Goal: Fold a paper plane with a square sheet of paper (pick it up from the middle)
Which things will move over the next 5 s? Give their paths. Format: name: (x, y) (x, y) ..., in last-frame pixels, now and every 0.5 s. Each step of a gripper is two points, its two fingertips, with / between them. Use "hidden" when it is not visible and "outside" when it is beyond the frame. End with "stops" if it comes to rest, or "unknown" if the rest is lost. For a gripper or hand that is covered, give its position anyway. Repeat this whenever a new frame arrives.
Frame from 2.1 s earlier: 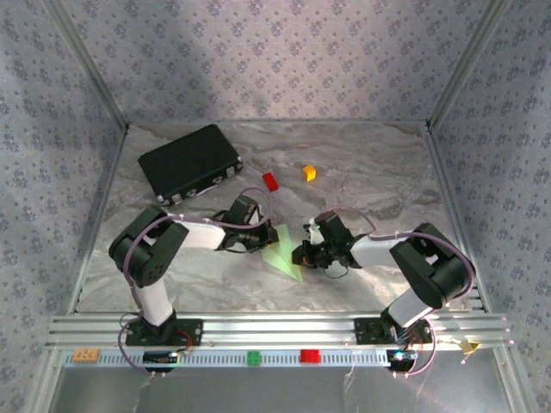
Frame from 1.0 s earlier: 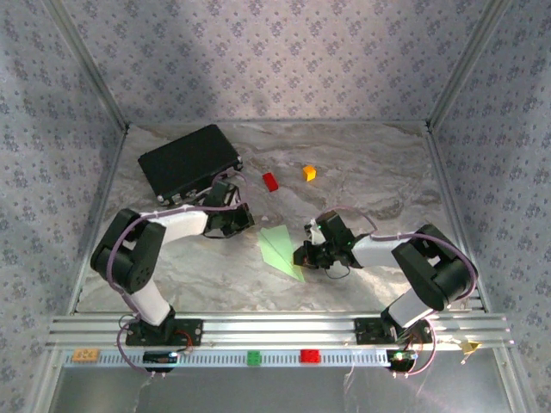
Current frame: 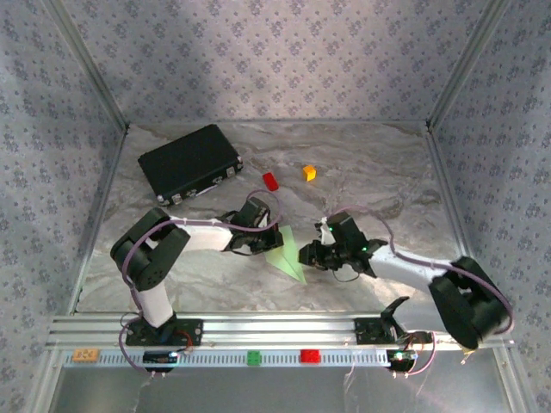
green folded paper: (283, 252) (283, 252) (283, 252) (283, 252) (283, 252) (283, 251) (300, 231) (326, 213) (312, 237) (301, 242) (299, 244)
robot's left gripper: (282, 244)/(282, 244) (282, 244)/(282, 244) (282, 244)/(282, 244) (282, 244)/(282, 244) (282, 244)/(282, 244) (280, 244)/(282, 243) (268, 228)/(281, 223) (241, 225)/(257, 219) (220, 230)/(236, 221) (221, 232)/(236, 223) (241, 241)/(253, 236)
robot's right gripper: (298, 260)/(301, 261) (305, 279)/(311, 282) (303, 283)/(309, 286) (301, 280)/(307, 283) (296, 271)/(301, 274) (298, 269)/(298, 269) (312, 254)/(312, 254) (339, 246)/(340, 246) (319, 258)/(320, 258) (292, 264)/(304, 259) (303, 255)/(304, 256)

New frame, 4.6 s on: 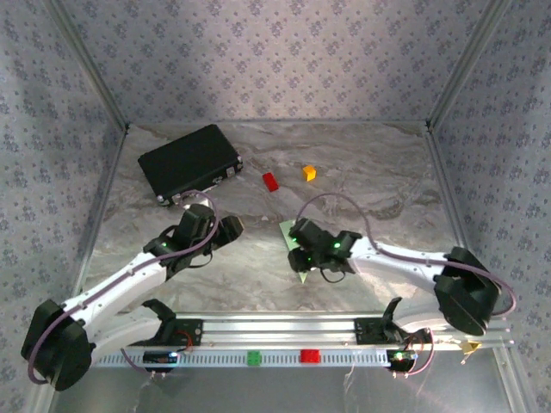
robot's left gripper: (223, 234)/(238, 225) (245, 241)/(256, 237) (248, 240)/(257, 236) (253, 239)/(259, 237) (287, 235)/(288, 234) (295, 237)/(295, 237) (295, 243)/(295, 243) stops
robot's right gripper: (295, 260)/(304, 256) (300, 256)/(301, 256) (297, 258)/(297, 258) (295, 247)/(297, 249) (325, 249)/(328, 252) (323, 254)/(326, 256) (321, 255)/(326, 259) (317, 253)/(323, 258) (314, 250)/(320, 255) (311, 245)/(316, 250) (310, 241)/(315, 245)

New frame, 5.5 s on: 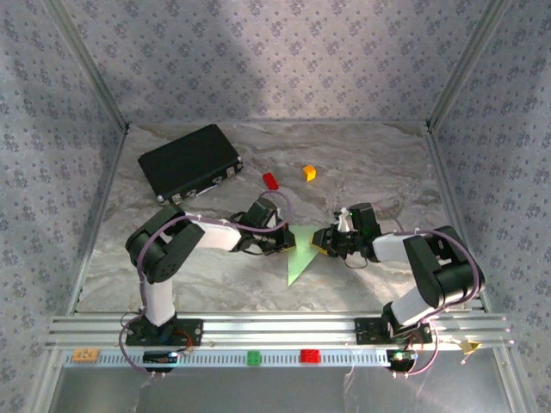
robot's left gripper: (295, 245)/(295, 245) (294, 246)/(295, 246) (287, 244)/(295, 241) (294, 256)/(304, 260) (295, 257)/(305, 265) (295, 261)/(305, 268) (296, 261)/(304, 267) (296, 260)/(301, 264) stops
robot's right gripper: (309, 242)/(313, 245) (312, 243)/(313, 244) (314, 241)/(314, 241) (316, 239)/(316, 239) (316, 239)/(316, 239) (316, 239)/(316, 239) (316, 238)/(316, 239) (316, 238)/(316, 238) (317, 238)/(317, 238) (326, 236)/(330, 241) (331, 237)/(334, 242)

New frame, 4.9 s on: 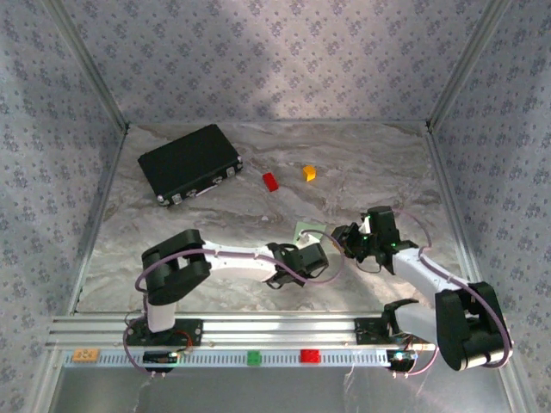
robot's right gripper: (330, 237)/(334, 243) (332, 237)/(336, 242) (332, 238)/(335, 242) (321, 244)/(322, 245) (308, 244)/(308, 244) stops

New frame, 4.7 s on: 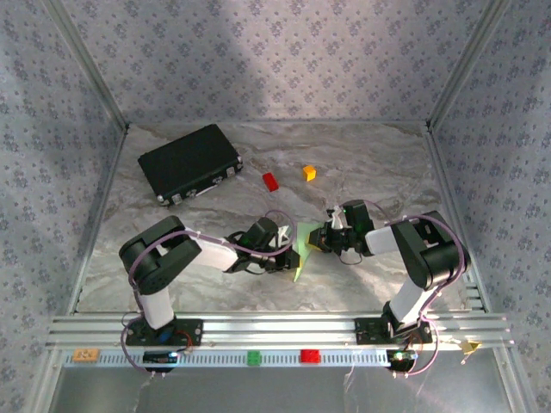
robot's left gripper: (301, 265)/(301, 265) (300, 268)/(301, 267) (299, 270)/(299, 270) (296, 274)/(297, 274) (297, 277)/(298, 277) (290, 275)/(292, 275) (311, 259)/(312, 258) (311, 261)/(312, 261) (308, 266)/(308, 266) (304, 273)/(304, 273) (297, 284)/(297, 284)

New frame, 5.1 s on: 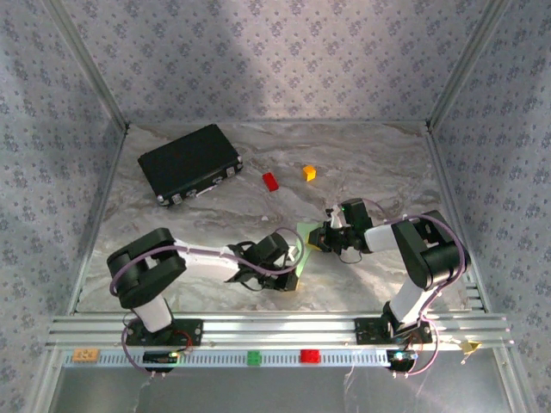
robot's left gripper: (296, 287)/(296, 287) (298, 260)/(298, 260) (310, 255)/(310, 255) (306, 259)/(306, 259) (301, 268)/(301, 268) stops
robot's right gripper: (306, 242)/(306, 242) (306, 242)/(306, 242) (306, 242)/(306, 242) (308, 242)/(309, 243) (310, 238)/(311, 238) (305, 250)/(305, 250) (312, 242)/(313, 242) (313, 231)/(313, 231) (310, 242)/(310, 243) (321, 228)/(322, 228) (304, 244)/(304, 244)

